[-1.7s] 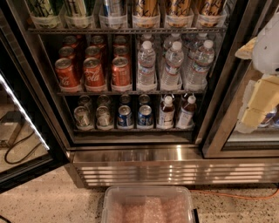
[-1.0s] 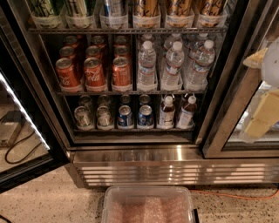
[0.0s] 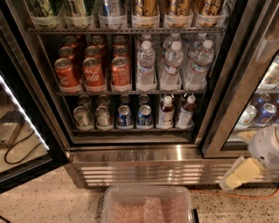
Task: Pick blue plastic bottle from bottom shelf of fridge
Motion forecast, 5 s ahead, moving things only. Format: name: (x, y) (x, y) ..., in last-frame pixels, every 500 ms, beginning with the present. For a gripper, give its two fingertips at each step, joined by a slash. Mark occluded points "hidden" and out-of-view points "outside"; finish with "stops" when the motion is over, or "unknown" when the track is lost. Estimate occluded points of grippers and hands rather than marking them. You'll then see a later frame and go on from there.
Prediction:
robot gripper with yellow fingers: (223, 187)/(237, 135) (215, 190)/(228, 151) (209, 187)/(223, 152) (205, 181)/(221, 145) (201, 175)/(219, 139) (196, 169)/(216, 129) (186, 162)/(203, 129) (174, 153)/(191, 125) (174, 147)/(191, 120) (175, 140)/(193, 115) (177, 134)/(194, 111)

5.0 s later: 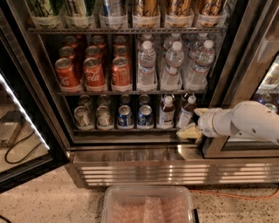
robot gripper with yellow fingers: (177, 134)/(194, 111) (179, 130)/(196, 108) (182, 126)/(197, 104) (182, 123)/(198, 101) (177, 121)/(195, 98) (172, 119)/(193, 95) (170, 118)/(192, 95) (170, 118)/(192, 95) (170, 118)/(193, 95) (170, 119)/(193, 96) (171, 118)/(193, 98)

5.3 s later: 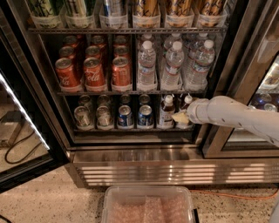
robot gripper with yellow fingers: (172, 116)/(192, 99) (173, 117)/(191, 102) (169, 122)/(192, 104) (169, 120)/(191, 104) (172, 118)/(190, 105) (173, 117)/(189, 106) (174, 116)/(189, 107) stops

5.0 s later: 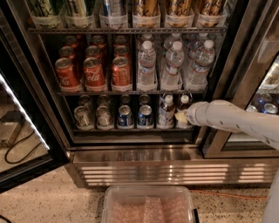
blue-label plastic tea bottle: (183, 112) (184, 113) (184, 113) (185, 114) (185, 114) (186, 115) (186, 117) (186, 117) (186, 118) stops
robot gripper with yellow fingers: (175, 115)/(191, 105) (175, 114)/(192, 105) (175, 115)/(192, 105) (176, 115)/(194, 105) (177, 115)/(194, 105) (177, 116)/(195, 105) (177, 118)/(195, 107) (177, 118)/(195, 107) (177, 119)/(195, 108) (177, 120)/(195, 109) (175, 121)/(194, 109)

